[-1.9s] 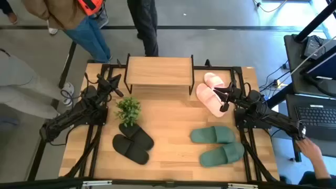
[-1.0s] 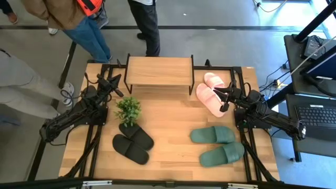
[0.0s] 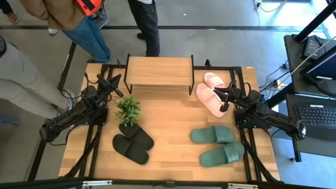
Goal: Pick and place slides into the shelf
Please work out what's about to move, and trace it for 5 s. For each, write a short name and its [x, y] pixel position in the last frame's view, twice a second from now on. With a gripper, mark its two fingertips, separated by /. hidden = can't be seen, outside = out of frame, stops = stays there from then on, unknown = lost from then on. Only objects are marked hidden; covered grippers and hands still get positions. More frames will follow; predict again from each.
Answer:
robot's right gripper: [213, 90]/[214, 88] [214, 89]/[215, 87] [214, 89]/[215, 87] [213, 90]/[214, 88] [212, 98]/[211, 96] [212, 100]/[211, 94] [209, 103]/[209, 97] [210, 93]/[212, 88] [210, 85]/[214, 80] [216, 89]/[217, 84] [216, 86]/[217, 80]

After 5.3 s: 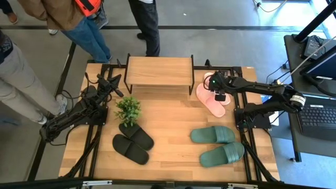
pink slide sandal: [217, 88] [217, 87] [217, 86] [216, 86] [215, 83] [215, 74] [211, 59] [196, 56] [185, 59] [183, 63] [183, 66]
robot's right gripper: [217, 87]/[218, 81] [219, 82]/[220, 78] [217, 82]/[218, 78] [216, 81]/[217, 78] [217, 79]/[217, 79] [220, 68]/[221, 68] [218, 51]/[218, 51] [200, 49]/[200, 48] [188, 53]/[188, 52] [187, 57]/[187, 56] [187, 60]/[187, 59]

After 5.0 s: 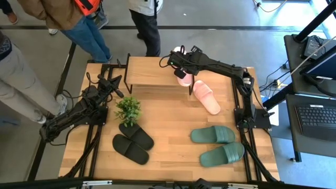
robot's right gripper: [187, 60]/[187, 59] [188, 61]/[189, 61] [188, 62]/[188, 62] [187, 64]/[187, 63] [186, 65]/[187, 63] [185, 67]/[188, 62] [186, 68]/[189, 63] [185, 68]/[189, 64] [185, 72]/[188, 66] [185, 76]/[187, 70] [206, 85]/[208, 79]

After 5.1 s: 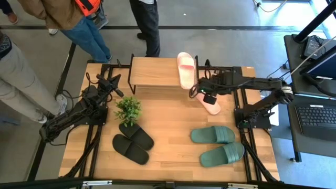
pink slide sandal: [206, 97] [206, 97] [206, 97] [207, 97] [207, 97] [209, 96] [212, 92] [213, 84] [202, 77] [188, 70] [174, 63]
robot's right gripper: [209, 88]/[211, 82] [208, 97]/[209, 92] [207, 97]/[207, 92] [207, 93]/[208, 88] [207, 90]/[207, 90] [208, 90]/[208, 90] [216, 85]/[216, 85] [220, 76]/[220, 76] [210, 64]/[210, 64] [188, 55]/[188, 55] [177, 53]/[177, 53]

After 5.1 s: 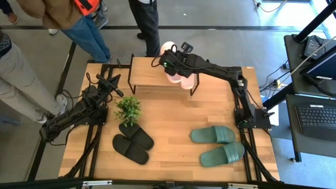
pink slide sandal: [171, 62] [171, 66] [170, 69] stops
robot's right gripper: [176, 53]/[176, 53] [173, 58]/[173, 58] [175, 61]/[175, 60] [175, 61]/[175, 61] [174, 62]/[175, 62] [174, 63]/[175, 62] [174, 63]/[175, 62] [174, 63]/[175, 62] [173, 64]/[175, 61] [175, 65]/[177, 62] [176, 64]/[178, 61]

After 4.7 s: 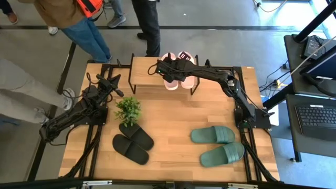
robot's right gripper: [175, 65]/[177, 62] [176, 65]/[178, 62] [176, 66]/[178, 63] [174, 68]/[179, 63] [172, 70]/[178, 64] [175, 87]/[179, 80] [172, 113]/[176, 105] [181, 136]/[188, 131] [201, 163]/[210, 161] [220, 169]/[229, 168] [224, 162]/[232, 160]

